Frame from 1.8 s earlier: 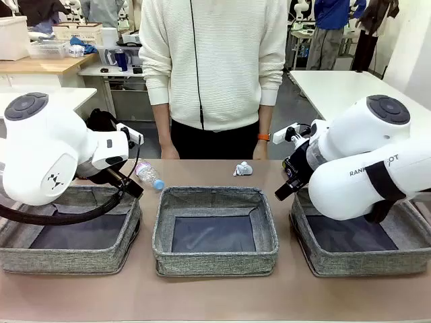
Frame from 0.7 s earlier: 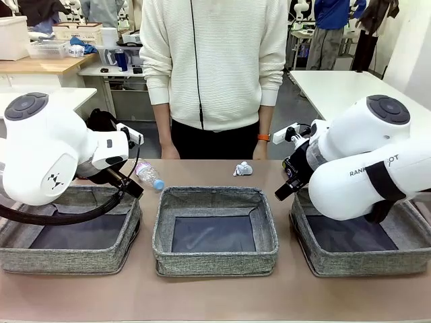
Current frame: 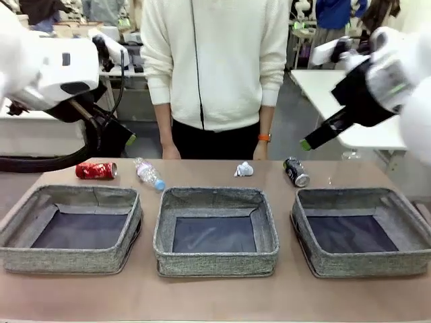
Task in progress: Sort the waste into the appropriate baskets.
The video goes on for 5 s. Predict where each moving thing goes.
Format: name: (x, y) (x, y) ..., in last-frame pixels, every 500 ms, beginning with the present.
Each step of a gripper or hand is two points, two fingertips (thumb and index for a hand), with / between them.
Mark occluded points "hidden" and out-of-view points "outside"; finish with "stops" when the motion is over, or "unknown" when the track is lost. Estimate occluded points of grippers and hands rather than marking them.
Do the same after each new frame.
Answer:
hand on the right: (254, 163)/(259, 171) (253, 163)/(259, 171) (253, 163)/(259, 171) (254, 163)/(260, 171) (256, 164)/(261, 172) (263, 160)/(267, 168) (280, 148)/(293, 157) (297, 137)/(318, 147) (305, 132)/(329, 142) (307, 132)/(331, 142) (309, 132)/(333, 142)
robot's left gripper: (127, 141)/(100, 119) (122, 133)/(93, 109) (104, 144)/(81, 139) outside outside outside outside stops
robot's right gripper: (330, 126)/(303, 143) (347, 115)/(317, 135) (347, 125)/(322, 133) (415, 146)/(408, 128) outside outside outside outside outside (387, 135)/(398, 144) (399, 129)/(406, 148)

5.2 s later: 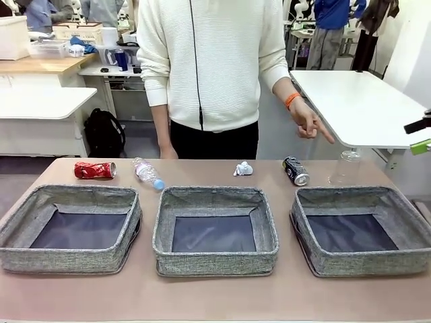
clear plastic cup: (345, 170) (345, 170) (345, 170) (345, 170) (345, 170) (345, 170) (345, 170) (344, 170) (346, 164) (350, 157) (355, 138)
hand on the right: (310, 133)/(333, 143) (308, 132)/(332, 142) (308, 132)/(332, 142) (308, 133)/(332, 143) (307, 133)/(332, 143) (308, 134)/(332, 144) (307, 135)/(331, 145) (308, 136)/(331, 146) (307, 136)/(331, 146) (306, 135)/(330, 146) (292, 141)/(312, 151)
robot's right gripper: (404, 132)/(410, 149) (386, 143)/(390, 153) (383, 146)/(385, 156) (370, 155)/(373, 166) (353, 161)/(357, 171) (341, 162)/(344, 172) (340, 164)/(344, 173) (338, 168)/(338, 169) (337, 166)/(339, 170) (339, 165)/(341, 169) (374, 113)/(371, 114)

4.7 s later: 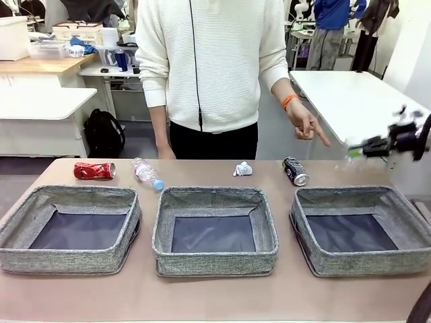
clear plastic cup: (352, 155) (357, 127) (363, 98) (369, 70) (322, 97) (269, 126) (259, 118) (229, 107) (227, 99) (226, 91) (220, 54)
hand on the left: (175, 164)/(169, 172) (169, 163)/(163, 171) (164, 163)/(158, 171) (158, 162)/(152, 171) (155, 161)/(149, 169) (157, 160)/(151, 169) (162, 161)/(156, 170) (169, 161)/(164, 170) (178, 161)/(173, 170) (187, 161)/(181, 169) (181, 161)/(175, 170)
hand on the right: (306, 135)/(329, 146) (282, 144)/(300, 154) (259, 153)/(271, 162) (236, 162)/(241, 170) (232, 160)/(238, 169) (231, 161)/(236, 170) (239, 162)/(245, 170) (249, 162)/(254, 170) (256, 163)/(261, 171) (263, 163)/(267, 171) (251, 164)/(255, 172)
robot's right gripper: (348, 153)/(348, 157) (377, 107)/(373, 108) (378, 109)/(374, 109) (365, 71)/(359, 68) (322, 94)/(310, 91) (266, 122)/(252, 120) (259, 122)/(244, 120) (232, 104)/(213, 101) (234, 93)/(214, 90) (233, 92)/(214, 89) (226, 54)/(205, 49)

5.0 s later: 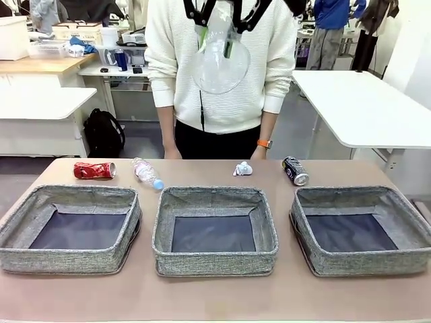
clear plastic cup: (220, 54) (221, 62) (221, 63) (221, 63) (221, 63) (221, 63) (201, 73) (108, 132) (86, 164) (100, 190) (89, 192)
hand on the left: (181, 161)/(175, 170) (180, 161)/(174, 170) (180, 161)/(174, 170) (185, 155)/(182, 162) (151, 153)/(139, 163) (125, 157)/(104, 171) (124, 159)/(101, 176) (123, 161)/(98, 177) stops
robot's right gripper: (226, 54)/(205, 49) (226, 65)/(205, 61) (226, 65)/(205, 61) (226, 65)/(205, 61) (226, 65)/(205, 61) (226, 65)/(205, 61) (214, 67)/(194, 63) (101, 124)/(83, 123) (81, 159)/(65, 165) (108, 189)/(97, 199) (75, 183)/(65, 193)

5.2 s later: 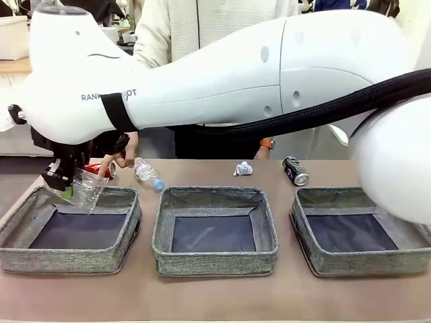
clear plastic cup: (82, 190) (83, 212) (73, 236) stops
hand on the left: (122, 162)/(100, 180) (122, 162)/(100, 180) (123, 162)/(100, 180) (137, 149)/(121, 161) (177, 144)/(179, 153) (166, 155)/(164, 163) (161, 161)/(156, 170) (164, 162)/(158, 170) (176, 163)/(170, 171) (178, 162)/(172, 170) (179, 160)/(174, 167)
hand on the right: (255, 164)/(259, 172) (254, 164)/(258, 172) (253, 164)/(257, 172) (248, 164)/(253, 172) (238, 162)/(243, 170) outside outside (239, 163)/(244, 171) (248, 164)/(253, 172) stops
robot's right gripper: (75, 183)/(66, 193) (79, 180)/(63, 197) (84, 174)/(61, 199) (95, 162)/(65, 179) (175, 147)/(138, 141) (198, 161)/(161, 155) (231, 167)/(206, 142) (292, 148)/(295, 113) (362, 165)/(375, 133) (346, 162)/(358, 130) (347, 162)/(359, 130)

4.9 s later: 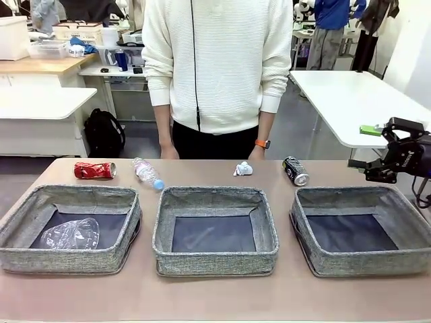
hand on the left: (178, 161)/(172, 170) (181, 153)/(180, 159) (181, 141)/(178, 149) (176, 132)/(159, 147) (176, 131)/(156, 148) (176, 131)/(156, 149) (182, 136)/(156, 149) stops
robot's left gripper: outside outside outside outside outside outside (134, 161)/(103, 172) (151, 172)/(119, 180) (151, 150)/(120, 166) (154, 158)/(126, 169) (168, 164)/(141, 170)

